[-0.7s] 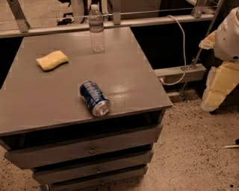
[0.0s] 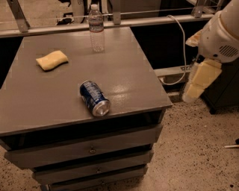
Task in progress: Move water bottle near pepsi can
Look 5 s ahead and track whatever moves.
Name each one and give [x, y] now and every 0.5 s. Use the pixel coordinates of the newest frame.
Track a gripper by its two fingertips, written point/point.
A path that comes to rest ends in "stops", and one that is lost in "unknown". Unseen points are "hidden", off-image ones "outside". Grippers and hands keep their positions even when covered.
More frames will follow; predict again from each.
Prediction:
robot gripper: [187, 99]/[187, 43] [154, 82]/[161, 33] [130, 71]/[144, 26] [112, 63]/[130, 19] [97, 55]/[118, 17] [87, 48]/[108, 16] [86, 42]/[105, 14] [85, 39]/[103, 16] [85, 37]/[99, 20] [87, 35]/[94, 26] [90, 33]/[95, 28]

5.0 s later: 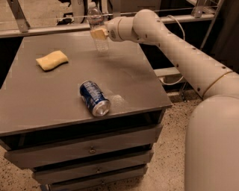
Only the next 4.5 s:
clear plastic water bottle: [98, 28] [101, 30] [103, 40] [104, 51] [106, 55] [106, 59] [104, 64] stops
robot gripper: [90, 33]/[95, 28] [93, 36]/[98, 30] [95, 47]/[98, 40] [96, 58]/[99, 50] [97, 62]/[101, 53] [98, 66]/[101, 56] [95, 71]/[99, 61] [95, 78]/[100, 59] [97, 85]/[106, 54] [98, 88]/[110, 53]

